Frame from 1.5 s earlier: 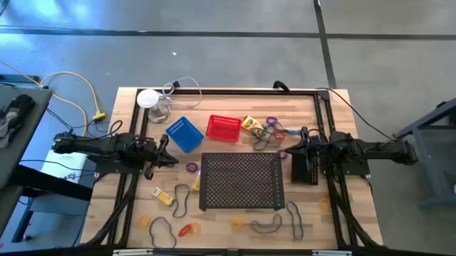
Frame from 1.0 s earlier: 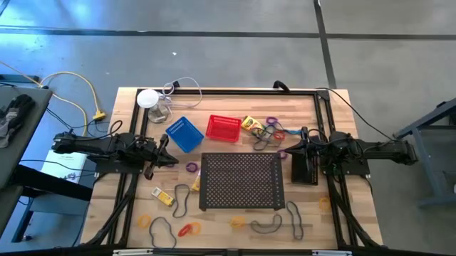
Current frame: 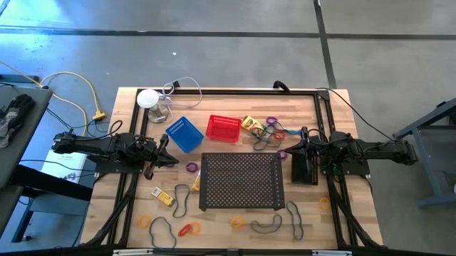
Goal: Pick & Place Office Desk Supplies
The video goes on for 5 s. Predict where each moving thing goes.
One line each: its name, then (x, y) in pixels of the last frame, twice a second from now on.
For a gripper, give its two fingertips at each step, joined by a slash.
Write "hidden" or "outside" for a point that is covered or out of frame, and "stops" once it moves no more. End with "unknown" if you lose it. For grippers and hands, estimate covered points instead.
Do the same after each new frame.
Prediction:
robot's right gripper: (284, 150)/(284, 150) (284, 150)/(284, 150) (284, 150)/(284, 150) (284, 147)/(284, 147) (293, 150)/(293, 150) (289, 151)/(289, 151) (292, 193)/(292, 193) (313, 209)/(313, 209) (321, 209)/(325, 206) (320, 209)/(329, 202) (320, 209)/(327, 203)

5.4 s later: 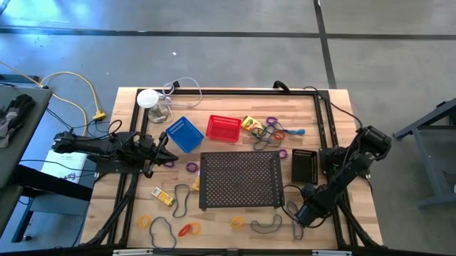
robot's right gripper: (321, 208)/(328, 202) (322, 208)/(325, 204) (326, 205)/(326, 205) (327, 199)/(327, 199) (307, 173)/(307, 172) (306, 172)/(311, 168) (311, 203)/(319, 197) (300, 220)/(306, 214) (298, 217)/(304, 213) stops

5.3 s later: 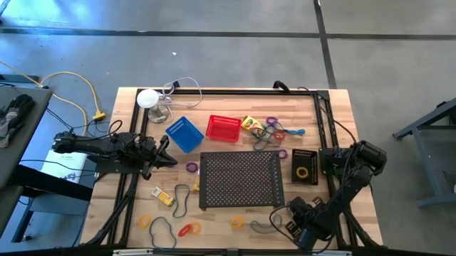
long blue-gray band: (295, 220) (296, 221) (294, 226) (265, 226) (239, 214) (226, 194) (218, 181) (206, 164) (193, 146) (182, 134) hidden
robot's left gripper: (177, 165)/(177, 165) (174, 167)/(174, 167) (172, 163)/(168, 169) (188, 181)/(180, 191) (219, 192)/(213, 202) (224, 192)/(217, 202) (223, 194)/(220, 200) (219, 197)/(219, 197) (204, 161)/(204, 161) (190, 124)/(190, 124) (187, 128)/(187, 128)
robot's right gripper: (299, 214)/(301, 212) (308, 217)/(308, 216) (306, 226)/(306, 226) (267, 220)/(267, 220) (237, 205)/(237, 205) (227, 182)/(228, 182) (226, 181)/(227, 181) (228, 197)/(228, 194) (239, 235)/(240, 219) (240, 247)/(240, 230) (241, 246)/(240, 230)

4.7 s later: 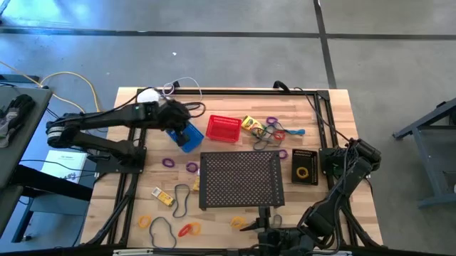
robot's left gripper: (190, 123)/(190, 123) (186, 130)/(186, 130) (183, 130)/(184, 133) (172, 140)/(172, 144) (169, 161)/(168, 165) (168, 165)/(167, 169) (171, 166)/(170, 170) (173, 166)/(173, 170) (170, 164)/(171, 169) (170, 165)/(170, 166) (173, 165)/(173, 165)

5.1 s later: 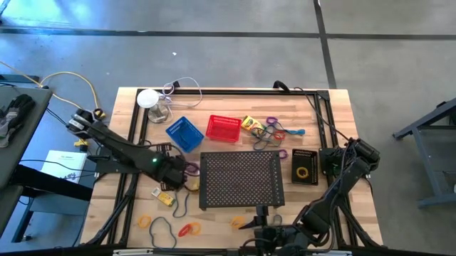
purple coiled band: hidden (203, 208) (217, 220) (223, 217) (230, 213) (266, 201) (295, 190) hidden hidden hidden hidden
robot's left gripper: (173, 166)/(173, 166) (203, 213)/(203, 213) (216, 223)/(215, 223) (216, 223)/(216, 223) (218, 220)/(215, 226) (208, 225)/(203, 233) (190, 237)/(184, 244) (183, 242)/(177, 249) (185, 231)/(180, 238) (181, 196)/(179, 203) (180, 184)/(181, 191)
robot's right gripper: (240, 246)/(239, 230) (235, 235)/(234, 219) (221, 227)/(219, 211) (218, 222)/(216, 214) (223, 220)/(223, 220) (263, 201)/(264, 201) (303, 188)/(304, 188) (316, 169)/(317, 169) (307, 170)/(312, 168) (287, 174)/(294, 167) (271, 183)/(276, 174)

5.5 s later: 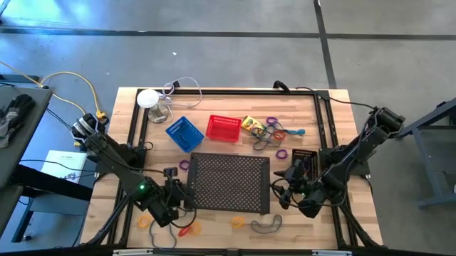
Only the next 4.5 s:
black perforated stand: (228, 183) (239, 182) (242, 181) stops
robot's left gripper: (187, 188)/(187, 195) (198, 183)/(198, 190) (191, 185)/(191, 192) (183, 178)/(182, 188) (184, 173)/(188, 186) (187, 171)/(194, 181) (187, 174)/(196, 182) (188, 173)/(197, 180) (187, 175)/(196, 182) (185, 177)/(194, 184)
robot's right gripper: (268, 183)/(273, 173) (267, 196)/(269, 183) (269, 202)/(269, 188) stops

